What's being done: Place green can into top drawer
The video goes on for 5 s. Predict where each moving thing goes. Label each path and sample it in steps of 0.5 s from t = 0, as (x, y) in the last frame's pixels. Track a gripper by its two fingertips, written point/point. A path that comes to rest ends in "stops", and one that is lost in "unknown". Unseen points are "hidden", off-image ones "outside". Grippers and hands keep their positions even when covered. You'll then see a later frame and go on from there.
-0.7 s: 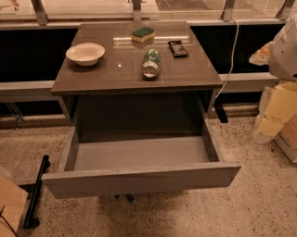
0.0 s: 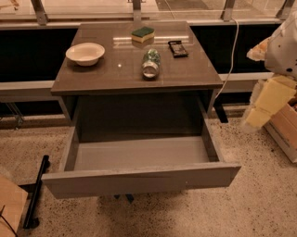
green can: (151, 63) (151, 63) (151, 63) (151, 63) (151, 63) (151, 63) (151, 63) (150, 63) (149, 62) (151, 63) (159, 69)
robot gripper: (248, 129)/(249, 55) (223, 102)/(238, 43) (205, 91)/(227, 41) (184, 85)/(210, 43) (157, 77)/(185, 43) (140, 71)/(168, 42) (136, 68)/(161, 44) (138, 69)/(157, 47) (140, 70)/(153, 50) (145, 72)/(154, 53) (156, 80)/(165, 60)

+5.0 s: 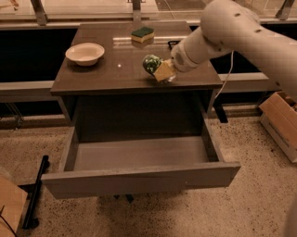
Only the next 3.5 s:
green can: (159, 69) (159, 88) (160, 102) (162, 114) (163, 125) (165, 129) (163, 135) (162, 139)
robot gripper: (156, 80)/(165, 60) (160, 101)/(170, 81) (161, 115)/(171, 96) (160, 125)/(170, 107) (159, 135)/(169, 118) (159, 137)/(169, 121) (157, 143)/(168, 127) (156, 147)/(167, 131)

